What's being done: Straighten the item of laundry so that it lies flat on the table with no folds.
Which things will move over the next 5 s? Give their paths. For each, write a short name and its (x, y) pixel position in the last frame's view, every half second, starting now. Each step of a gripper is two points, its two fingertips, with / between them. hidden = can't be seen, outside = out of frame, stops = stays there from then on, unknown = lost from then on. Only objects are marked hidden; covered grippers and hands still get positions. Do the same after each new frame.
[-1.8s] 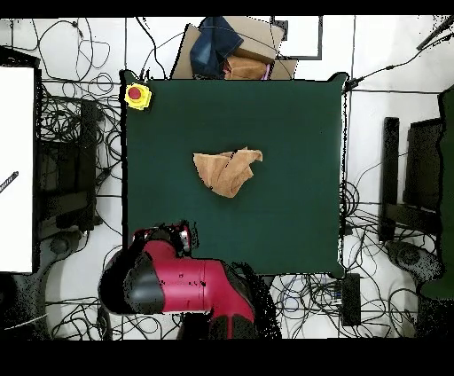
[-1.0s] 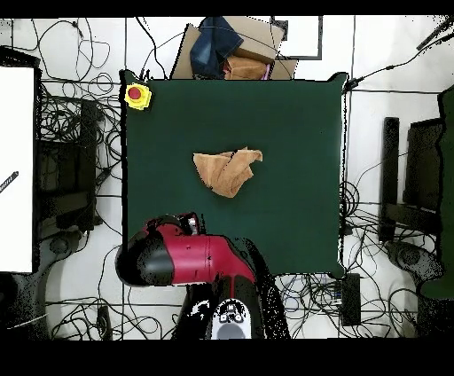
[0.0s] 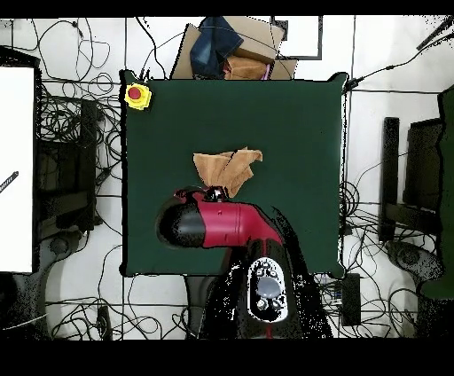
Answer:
gripper: (201, 189)/(215, 187) (206, 184)/(220, 181) (209, 175)/(223, 172) (210, 167)/(224, 164) (205, 165)/(219, 162) (204, 164)/(217, 160) (214, 159)/(228, 154) (227, 155)/(240, 150) (229, 156)/(242, 150) (226, 159)/(239, 153) (235, 161)/(248, 155)

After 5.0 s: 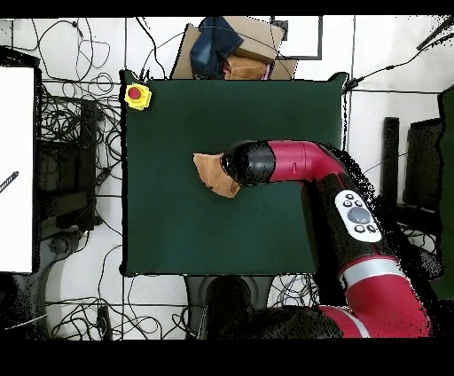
gripper: (235, 161)/(248, 155) (252, 159)/(265, 153) (263, 159)/(276, 153) (261, 161)/(273, 155) (257, 156)/(270, 150) (259, 148)/(272, 142) (256, 149)/(268, 142) (256, 153)/(268, 147) (255, 151)/(267, 145) (254, 147)/(266, 140) (252, 146)/(264, 140)

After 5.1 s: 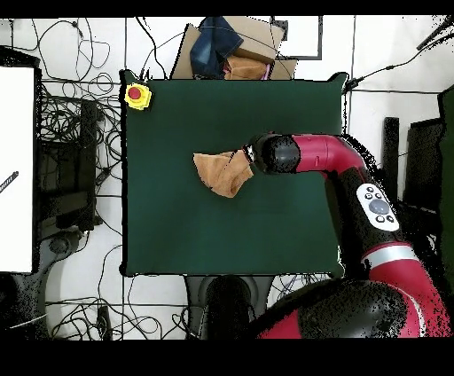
gripper: (252, 147)/(263, 141) (248, 151)/(259, 145) (249, 149)/(260, 143) (250, 146)/(261, 140) (251, 145)/(262, 139) (251, 148)/(262, 142) (251, 147)/(262, 141) (251, 149)/(262, 143) (251, 153)/(261, 147) (254, 156)/(265, 149) (253, 156)/(264, 150)

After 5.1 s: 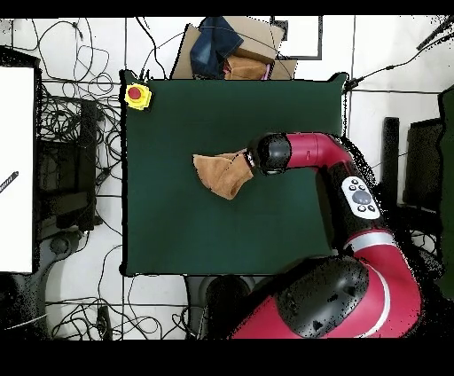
gripper: (253, 157)/(264, 150) (251, 158)/(262, 151) (253, 158)/(264, 152) (252, 157)/(262, 151) (252, 158)/(263, 152) (259, 163)/(270, 156) (259, 167)/(268, 159) (256, 174)/(264, 164) (257, 181)/(265, 172) (261, 187)/(268, 178) (256, 181)/(263, 172)

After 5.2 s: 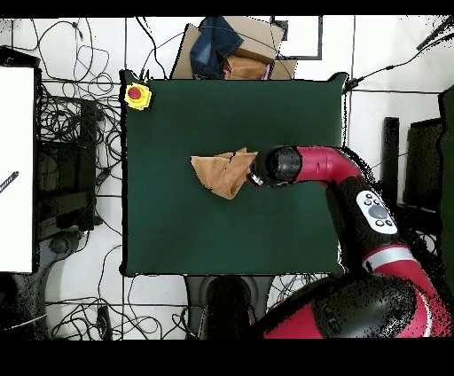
gripper: (253, 176)/(261, 167) (253, 171)/(260, 161) (252, 171)/(259, 161) (246, 172)/(254, 162) (244, 168)/(252, 158) (244, 165)/(252, 155) (245, 163)/(253, 153) stops

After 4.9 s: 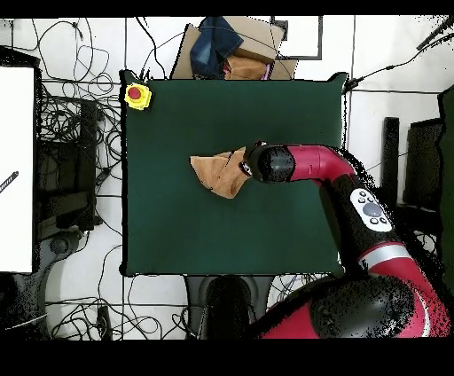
gripper: (245, 161)/(253, 151) (245, 164)/(252, 154) (240, 169)/(246, 158) (240, 170)/(246, 160) (240, 170)/(246, 160) (240, 169)/(246, 159) (240, 166)/(246, 155) (243, 163)/(249, 152) (241, 165)/(247, 154) (228, 165)/(234, 153) (220, 162)/(226, 150)

